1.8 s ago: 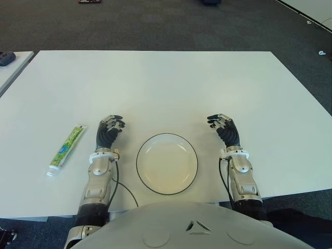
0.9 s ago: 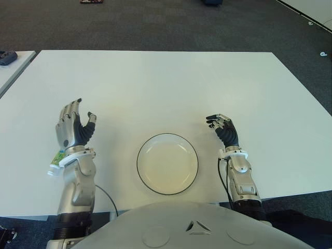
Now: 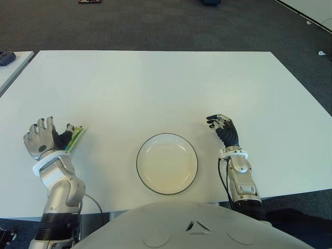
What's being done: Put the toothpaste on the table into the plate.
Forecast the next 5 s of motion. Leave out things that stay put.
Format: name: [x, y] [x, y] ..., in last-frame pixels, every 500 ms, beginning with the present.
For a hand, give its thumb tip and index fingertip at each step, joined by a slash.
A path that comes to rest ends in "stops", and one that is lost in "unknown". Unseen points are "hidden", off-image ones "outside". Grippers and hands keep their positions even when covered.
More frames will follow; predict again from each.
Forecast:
left robot hand: [69, 125]/[51, 117] [71, 133]/[53, 124] [72, 140]/[55, 132] [73, 144]/[56, 135] [74, 141]/[56, 131] [75, 142]/[57, 131] [76, 146]/[60, 132] [76, 148]/[60, 134] [85, 149]/[73, 135] [88, 147]/[77, 134] [87, 144]/[78, 132]

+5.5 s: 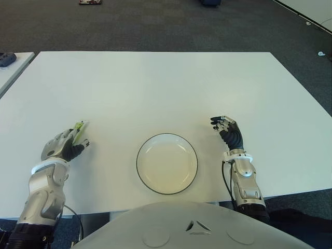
green toothpaste tube: [69, 144] [68, 144] [67, 144] [67, 144] [68, 144] [69, 145] [69, 146] [69, 147] [69, 147] [73, 150] [78, 153]
left robot hand: [87, 141]/[78, 130] [80, 139]/[68, 127] [73, 132]/[59, 120] [74, 134]/[60, 122] [77, 139]/[64, 128] [81, 141]/[69, 131] [83, 143]/[72, 133] [84, 144]/[74, 133] [84, 145]/[75, 133] [78, 142]/[71, 134] [71, 138]/[68, 135]

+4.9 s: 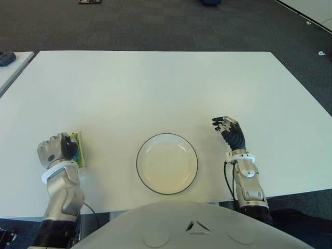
left robot hand: [71, 139]/[67, 135] [72, 138]/[68, 134] [72, 138]/[68, 134] [75, 135]/[73, 132] [66, 125]/[68, 113] [58, 114]/[64, 96] [58, 109]/[69, 90] [62, 118]/[76, 101] [67, 135]/[85, 121] [70, 146]/[90, 133] [72, 150]/[93, 138]

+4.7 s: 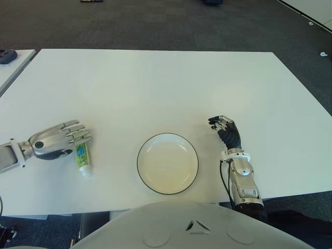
green toothpaste tube: [81, 151] [81, 153] [83, 153] [85, 154] [87, 154] [95, 150] [98, 150] [98, 149] [99, 145] [101, 137] [108, 124]
left robot hand: [72, 150]/[92, 138] [73, 150]/[94, 137] [75, 150]/[96, 137] [79, 149]/[100, 139] [82, 148]/[102, 140] [89, 147]/[102, 141] [92, 146]/[101, 142] [93, 145]/[101, 142] [93, 143]/[101, 139] [95, 137]/[103, 131] [103, 129]/[107, 119]

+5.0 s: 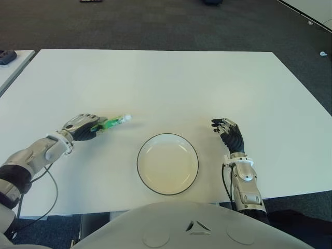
green toothpaste tube: [108, 124] [117, 102] [129, 97] [146, 112] [162, 129] [170, 150] [168, 161] [168, 157] [167, 158] stops
left robot hand: [103, 129]/[107, 119] [111, 112]/[112, 101] [125, 110]/[124, 96] [141, 123]/[144, 109] [154, 135]/[161, 122] [157, 148]/[169, 142] [157, 153]/[168, 150] [157, 149]/[167, 146] [158, 151]/[170, 136] [160, 152]/[173, 127] [163, 140]/[171, 112]

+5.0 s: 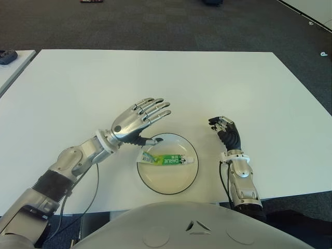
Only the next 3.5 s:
left robot hand: [163, 140]/[171, 112] [159, 115]/[156, 83] [150, 113]/[147, 91] [140, 110]/[137, 100] [131, 108]/[128, 108] [126, 110]/[125, 107] [123, 112]/[124, 107] [123, 114]/[124, 107]
right robot hand: [215, 125]/[209, 120] [215, 125]/[209, 120] [212, 124]/[209, 118] [209, 123]/[209, 117] [206, 122]/[209, 115] [201, 124]/[206, 116] [198, 125]/[204, 116] [197, 125]/[204, 115]

